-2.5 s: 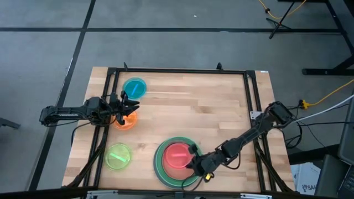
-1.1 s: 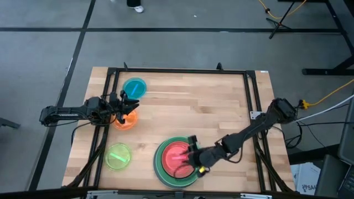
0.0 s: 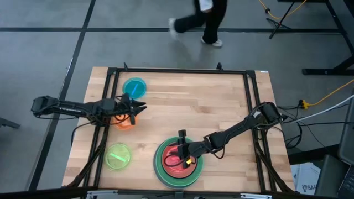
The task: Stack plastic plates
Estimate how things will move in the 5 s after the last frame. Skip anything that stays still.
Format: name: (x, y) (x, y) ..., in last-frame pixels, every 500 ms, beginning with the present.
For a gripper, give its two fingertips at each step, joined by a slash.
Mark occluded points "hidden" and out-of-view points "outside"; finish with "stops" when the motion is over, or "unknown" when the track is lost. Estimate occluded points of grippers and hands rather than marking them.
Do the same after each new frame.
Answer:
translucent blue plate: (134, 88) (134, 88) (134, 88) (134, 88) (134, 88) (134, 88) (137, 90) (153, 99) (167, 116) (176, 142) (176, 152)
robot's left gripper: (146, 104)/(147, 107) (151, 102)/(152, 105) (150, 95)/(153, 100) (145, 93)/(148, 97) (142, 93)/(145, 96) (142, 94)/(144, 96) (145, 97)/(145, 97) (155, 106)/(155, 106) (167, 126)/(167, 126) (171, 153)/(171, 153) (169, 169)/(169, 169)
robot's right gripper: (169, 151)/(169, 146) (179, 147)/(178, 141) (201, 137)/(200, 130) (204, 136)/(203, 129) stops

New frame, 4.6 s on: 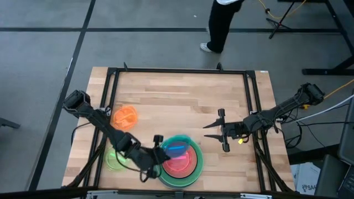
translucent blue plate: (178, 147) (176, 154) (176, 156) (177, 156) stops
robot's left gripper: (171, 158)/(171, 158) (169, 169)/(169, 169) (170, 166)/(170, 166) (170, 166)/(170, 166) (171, 167)/(171, 167) (171, 165)/(170, 169) (158, 169)/(157, 173) (134, 167)/(135, 170) (128, 167)/(130, 169) (128, 163)/(130, 166) (128, 162)/(130, 165)

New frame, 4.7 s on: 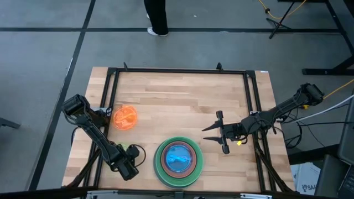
translucent lime green plate: (118, 156) (119, 154) (124, 151) (136, 149) (154, 149) (170, 157) (175, 157) stops
robot's left gripper: (129, 163)/(131, 165) (128, 163)/(129, 165) (129, 163)/(129, 163) (136, 162)/(136, 162) (150, 163)/(150, 163) (165, 170)/(165, 170) (169, 169)/(169, 169) (169, 168)/(169, 169) (166, 169)/(165, 172) (154, 152)/(154, 156) (139, 134)/(141, 137)

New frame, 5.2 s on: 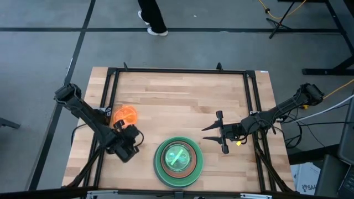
translucent orange plate: (125, 118) (125, 118) (125, 118) (125, 118) (127, 117) (134, 121) (149, 133) (165, 145) (173, 151) (175, 153) (177, 155)
robot's left gripper: (134, 134)/(136, 137) (129, 127)/(132, 132) (129, 122)/(132, 127) (130, 123)/(132, 126) (133, 125)/(133, 125) (139, 128)/(139, 128) (149, 136)/(149, 136) (162, 155)/(162, 155) (168, 164)/(168, 164) (171, 167)/(171, 167) (172, 163)/(172, 165)

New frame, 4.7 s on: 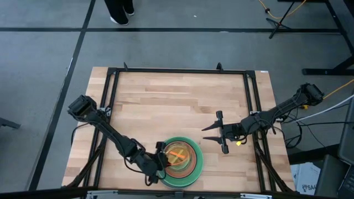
robot's left gripper: (171, 165)/(171, 165) (172, 164)/(171, 168) (167, 160)/(165, 165) (164, 129)/(163, 133) (154, 112)/(154, 116) (147, 113)/(147, 115) (145, 114)/(145, 114) (143, 115)/(143, 115) (140, 109)/(140, 109) stops
robot's right gripper: (203, 138)/(202, 131) (203, 138)/(202, 131) (203, 137)/(202, 130) (201, 135)/(200, 128) (196, 128)/(195, 122) (206, 122)/(206, 120) (217, 121)/(217, 121) (221, 113)/(221, 113) stops

